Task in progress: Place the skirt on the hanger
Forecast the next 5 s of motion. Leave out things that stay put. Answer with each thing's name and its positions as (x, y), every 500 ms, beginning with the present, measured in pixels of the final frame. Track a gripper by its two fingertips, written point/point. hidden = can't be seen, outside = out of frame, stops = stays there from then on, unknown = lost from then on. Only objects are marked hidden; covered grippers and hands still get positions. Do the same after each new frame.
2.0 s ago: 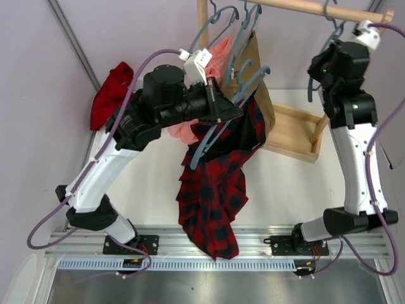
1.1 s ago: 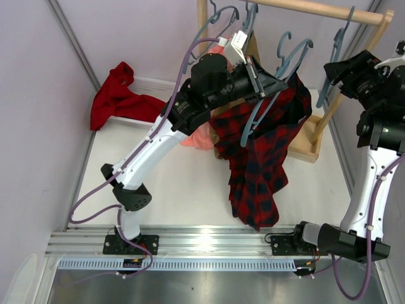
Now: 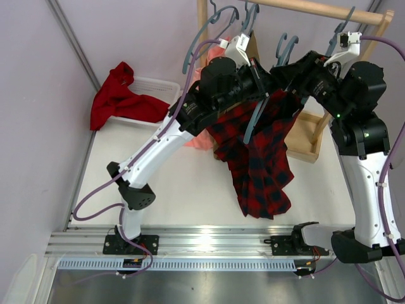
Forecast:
red and black plaid skirt: (259, 143) (259, 143) (260, 143) (262, 140) (264, 140) (265, 148) (264, 165) stops
blue plastic skirt hanger: (271, 87) (273, 87) (274, 88) (282, 83) (289, 78) (284, 92) (265, 134) stops
empty blue plastic hanger: (327, 60) (334, 58) (335, 55) (334, 53) (334, 52) (333, 53) (328, 56) (330, 58) (331, 60) (331, 59) (336, 60)
robot's left gripper: (281, 83)/(282, 83) (284, 85)/(284, 84) (286, 85)/(287, 85) (282, 88)/(293, 87) (271, 79)/(288, 81) (279, 92)/(297, 97) (270, 96)/(287, 102) (230, 140)/(244, 144) (187, 156)/(201, 156) (182, 161)/(197, 160) (180, 161)/(194, 160)
robot's right gripper: (271, 70)/(285, 72) (276, 67)/(284, 70) (278, 66)/(281, 68) (282, 63)/(284, 65) (292, 54)/(294, 55) (295, 47)/(296, 48) (304, 40)/(304, 40) (275, 105)/(286, 107) (248, 145)/(263, 144) (252, 148)/(261, 147) (257, 148)/(258, 148)

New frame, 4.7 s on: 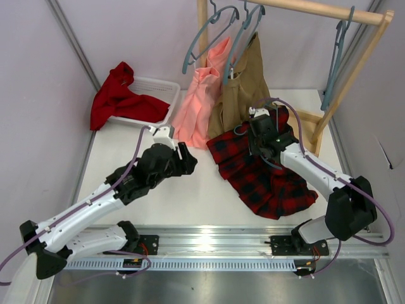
red and black plaid skirt: (264, 165) (264, 164) (263, 158) (270, 138) (275, 123) (274, 116) (274, 111) (274, 113) stops
blue plastic skirt hanger: (265, 134) (265, 130) (274, 110) (287, 80) (295, 55) (285, 45) (284, 40) (285, 43) stops
robot's left gripper: (182, 160)/(197, 160) (179, 161)/(194, 160) (178, 161)/(193, 161) (178, 162)/(193, 161) (178, 163)/(192, 162) (176, 162)/(191, 161) (172, 162)/(187, 160) (169, 161)/(185, 159) (167, 160)/(183, 158) (165, 154)/(183, 152) (167, 135)/(188, 135)
robot's right gripper: (253, 148)/(261, 147) (257, 148)/(257, 148) (265, 121)/(266, 121) (272, 98)/(272, 98) (286, 56)/(286, 56) (275, 48)/(275, 48) (277, 41)/(277, 42) (273, 45)/(273, 45) (276, 45)/(282, 52) (283, 18)/(303, 32) (293, 59)/(322, 68)

